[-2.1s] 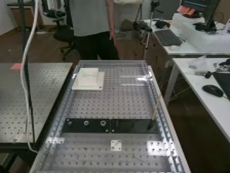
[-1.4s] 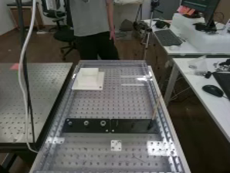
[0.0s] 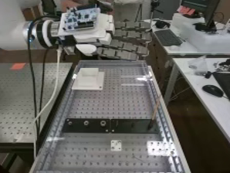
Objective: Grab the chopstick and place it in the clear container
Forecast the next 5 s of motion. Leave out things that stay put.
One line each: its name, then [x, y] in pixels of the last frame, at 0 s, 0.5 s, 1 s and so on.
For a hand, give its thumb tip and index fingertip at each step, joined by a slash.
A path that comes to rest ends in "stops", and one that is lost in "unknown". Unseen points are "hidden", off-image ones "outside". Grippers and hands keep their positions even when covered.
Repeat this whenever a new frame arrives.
five-fingered robot hand: [120, 28]/[150, 25] [129, 62]/[161, 73] [144, 85]/[163, 95] [151, 96]/[170, 103] [153, 99]/[171, 107] [154, 99]/[167, 104] [155, 100]/[164, 103] [156, 101]/[163, 103] [156, 101]/[162, 103] [156, 102]/[160, 103] [156, 102]/[159, 103]
human hand in black glove on the left: [110, 4]/[113, 9] [117, 15]/[119, 20] [124, 23]/[127, 28] [127, 25]/[129, 30] [127, 26]/[129, 31] [128, 27]/[130, 31] [128, 27]/[130, 31] [128, 27]/[130, 31] stops

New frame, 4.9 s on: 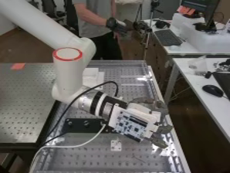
wooden chopstick: [156, 109] [155, 109] [158, 105] hidden [153, 72] [140, 48] [138, 46] [135, 43] [132, 51] [131, 56] [133, 58]
five-fingered robot hand: [156, 102]/[159, 103] [155, 102]/[158, 103] [158, 97]/[161, 98] [162, 83]/[166, 84] [156, 57]/[161, 58] [144, 36]/[148, 36] [141, 35]/[145, 36] [138, 34]/[141, 35] [135, 42]/[139, 43] [136, 48]/[140, 49] [138, 50]/[142, 51]
human hand in black glove on the left: [128, 27]/[128, 31] [128, 26]/[128, 30] [130, 22]/[131, 26] [129, 16]/[130, 20] [126, 5]/[127, 9] outside outside [123, 4]/[124, 9] [124, 8]/[124, 12] [122, 10]/[122, 14] [124, 11]/[124, 15]
bare human hand on the right: [114, 38]/[119, 41] [115, 38]/[119, 41] [115, 38]/[119, 42] [115, 38]/[119, 42] [115, 39]/[119, 43] outside outside outside [123, 25]/[126, 29] [122, 26]/[125, 30] outside

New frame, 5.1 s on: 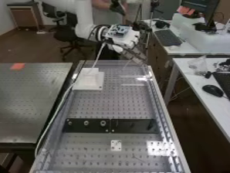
wooden chopstick: [133, 58] [132, 66] [131, 74] [131, 78] [131, 80] stops
five-fingered robot hand: [138, 51]/[142, 51] [138, 60]/[142, 60] [137, 68]/[141, 68] [136, 72]/[140, 72] [136, 69]/[145, 69] [138, 65]/[151, 64] [139, 61]/[158, 59] [143, 47]/[163, 44] [149, 31]/[170, 27] [160, 20]/[185, 15] [166, 16]/[194, 13]
human hand in black glove on the left: [125, 11]/[125, 15] [124, 16]/[123, 20] [123, 18]/[122, 22] [123, 19]/[122, 23] [124, 15]/[123, 20] [125, 11]/[125, 16] [126, 7]/[127, 12] outside outside outside outside
bare human hand on the right: outside [123, 30]/[126, 34] [122, 32]/[125, 36] [122, 33]/[124, 37] [122, 33]/[125, 37] [123, 32]/[125, 36] [124, 32]/[126, 35] outside outside [158, 36]/[166, 37] [160, 38]/[168, 39]

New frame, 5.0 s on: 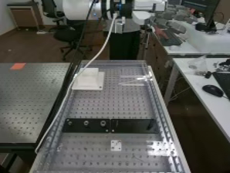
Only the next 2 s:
five-fingered robot hand: [166, 16]/[194, 13] [168, 15]/[196, 11] [170, 14]/[199, 10] [170, 11]/[200, 7] [170, 8]/[200, 4]

